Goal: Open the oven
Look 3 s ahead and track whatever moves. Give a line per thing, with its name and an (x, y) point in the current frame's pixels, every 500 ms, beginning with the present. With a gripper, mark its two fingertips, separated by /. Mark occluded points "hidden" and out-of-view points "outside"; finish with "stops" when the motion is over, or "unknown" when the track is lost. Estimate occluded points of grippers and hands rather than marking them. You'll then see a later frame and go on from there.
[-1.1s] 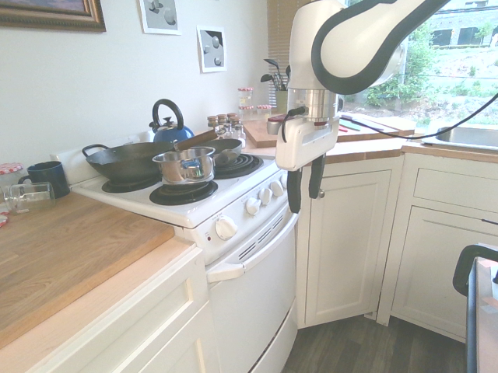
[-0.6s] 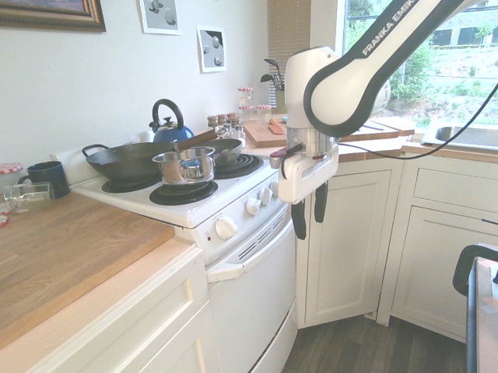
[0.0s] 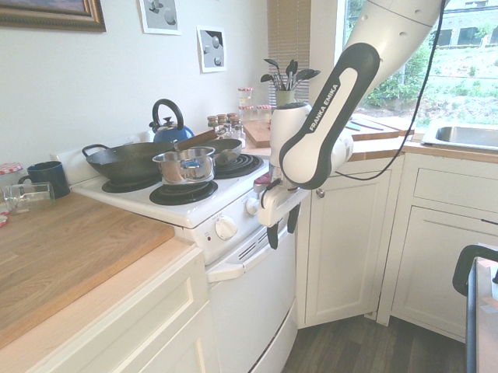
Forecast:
white oven door: (254, 286) (254, 286) (254, 286) (254, 286) (260, 289) (270, 294) (280, 299)
robot gripper: (275, 249)/(291, 232) (262, 254)/(278, 239) (254, 249)/(269, 235) (256, 253)/(270, 240) (273, 255)/(285, 241) (298, 261)/(308, 246) (324, 267)/(331, 250)

